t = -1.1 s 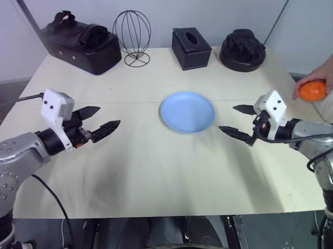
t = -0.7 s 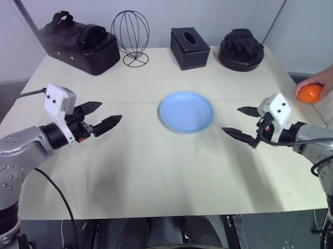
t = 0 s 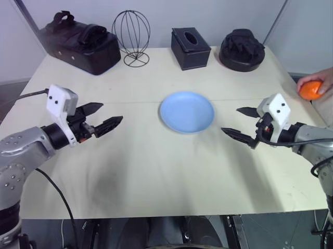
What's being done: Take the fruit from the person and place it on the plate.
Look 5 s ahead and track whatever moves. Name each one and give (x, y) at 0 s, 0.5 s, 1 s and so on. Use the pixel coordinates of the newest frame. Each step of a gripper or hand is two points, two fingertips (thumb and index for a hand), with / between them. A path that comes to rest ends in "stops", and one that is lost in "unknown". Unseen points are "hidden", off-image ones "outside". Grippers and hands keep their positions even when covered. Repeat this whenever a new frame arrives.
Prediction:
orange fruit: (311, 90) (275, 64) (173, 85) (171, 81) (171, 77) (170, 76) (169, 75) (169, 77) (170, 77) (184, 95) (183, 112)
right gripper: (236, 109)/(221, 128) (236, 109)/(221, 128) (236, 107)/(221, 126) (210, 105)/(201, 110) (184, 101)/(181, 93) (177, 94)/(173, 82) (170, 87)/(165, 72) (170, 85)/(164, 68) (170, 85)/(163, 68) (190, 93)/(173, 95) (189, 105)/(172, 115)
person's hand: (319, 93)/(298, 92) (288, 68)/(261, 66) (186, 88)/(159, 90) (186, 84)/(157, 86) (186, 79)/(155, 82) (186, 77)/(154, 82) (186, 74)/(152, 82) (188, 74)/(153, 84) (188, 75)/(154, 85) (276, 84)/(268, 82) (330, 98)/(326, 99)

